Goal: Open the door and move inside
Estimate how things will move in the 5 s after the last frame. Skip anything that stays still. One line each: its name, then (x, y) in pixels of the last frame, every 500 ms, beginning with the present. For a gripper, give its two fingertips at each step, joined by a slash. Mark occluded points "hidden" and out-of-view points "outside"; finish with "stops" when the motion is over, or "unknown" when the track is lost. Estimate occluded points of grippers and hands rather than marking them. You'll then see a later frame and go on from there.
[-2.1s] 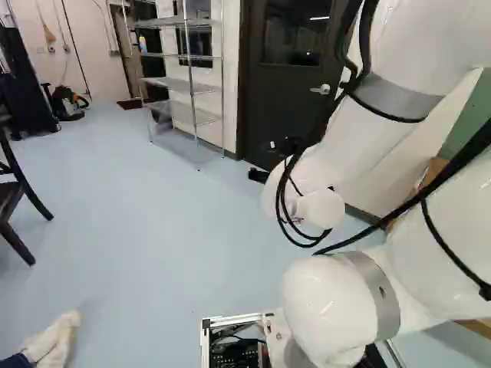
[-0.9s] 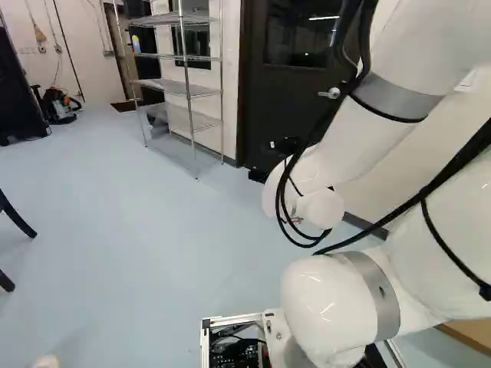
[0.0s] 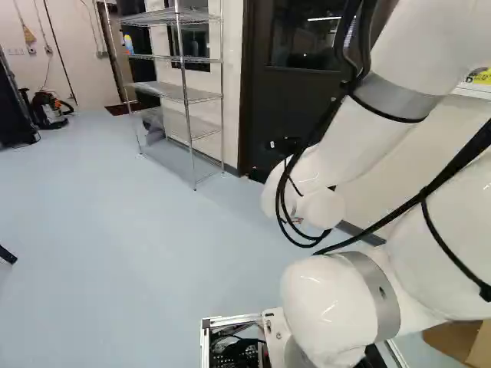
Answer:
dark door with window: (303, 94) (292, 98) (268, 100) (242, 102) (224, 106) (232, 110) (233, 114) (230, 116) (227, 119) stops
robot's right gripper: (254, 167)/(287, 165) (254, 167)/(287, 165) (254, 167)/(287, 165) (254, 167)/(287, 165) (254, 167)/(287, 165) (254, 167)/(287, 165) (254, 167)/(287, 165) (254, 167)/(287, 165) (254, 164)/(288, 163) (255, 153)/(288, 152) (256, 141)/(289, 141)

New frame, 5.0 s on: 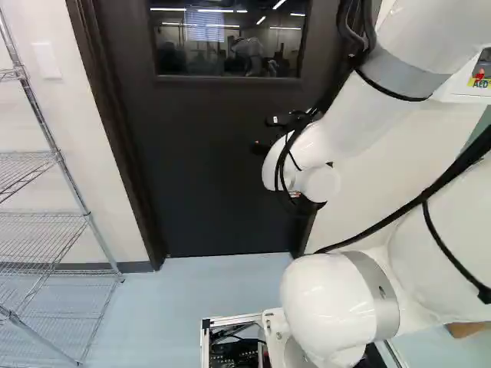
robot's right gripper: (256, 141)/(289, 141) (259, 130)/(292, 130) (263, 119)/(296, 120) (270, 109)/(304, 110) (275, 102)/(309, 103) (273, 105)/(306, 105) (272, 112)/(304, 112) (270, 120)/(301, 120) (269, 129)/(300, 129) (269, 137)/(298, 137) (268, 143)/(297, 143)

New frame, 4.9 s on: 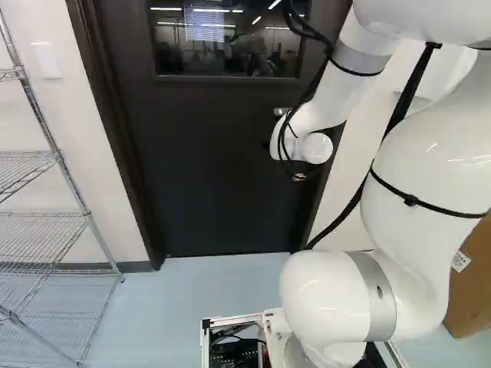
dark door with window: (227, 119) (227, 119) (227, 119) (226, 118) (225, 116) (223, 115) (220, 113) stops
robot's right gripper: (268, 143)/(297, 143) (269, 143)/(298, 143) (279, 139)/(308, 144) (282, 135)/(309, 142) (278, 131)/(304, 138) (275, 128)/(300, 134) (273, 125)/(296, 131) (271, 123)/(293, 129) (270, 124)/(293, 130) (264, 127)/(288, 131) (251, 130)/(275, 130)

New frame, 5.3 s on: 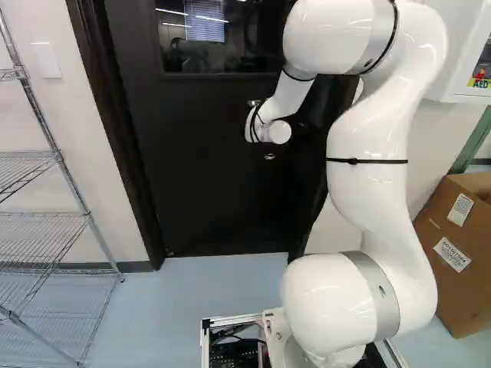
dark door with window: (218, 112) (216, 111) (214, 111) (210, 109) (206, 108) stops
robot's right gripper: (245, 130)/(269, 129) (236, 127)/(260, 127) (231, 125)/(254, 124) (229, 123)/(251, 122) (227, 122)/(249, 121) (224, 121)/(246, 120) (224, 123)/(247, 122) (224, 126)/(247, 125) (223, 127)/(247, 126) (223, 128)/(249, 126) (224, 131)/(250, 129)

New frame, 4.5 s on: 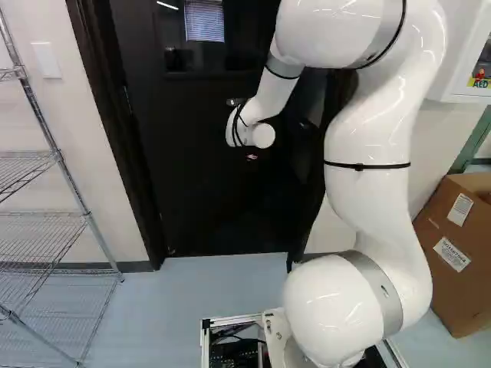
dark door with window: (205, 108) (205, 108) (205, 108) (205, 108) (205, 108) (205, 108) (205, 108) (205, 109) (204, 112) (203, 117) (204, 123)
robot's right gripper: (223, 128)/(249, 126) (224, 131)/(250, 129) (225, 135)/(253, 133) (230, 136)/(260, 134) (236, 135)/(268, 133) stops

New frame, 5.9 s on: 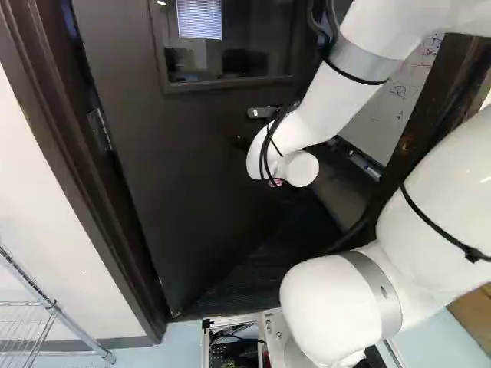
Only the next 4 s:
dark door with window: (205, 134) (202, 134) (200, 133) (194, 131) (186, 130) (179, 129) (173, 129) (169, 129) (163, 129)
robot's right gripper: (238, 136)/(269, 134) (237, 136)/(269, 134) (233, 132)/(264, 130) (225, 128)/(254, 127) (217, 125)/(245, 123) (209, 122)/(236, 120) (201, 120)/(228, 118) (196, 121)/(222, 117) (185, 122)/(211, 116)

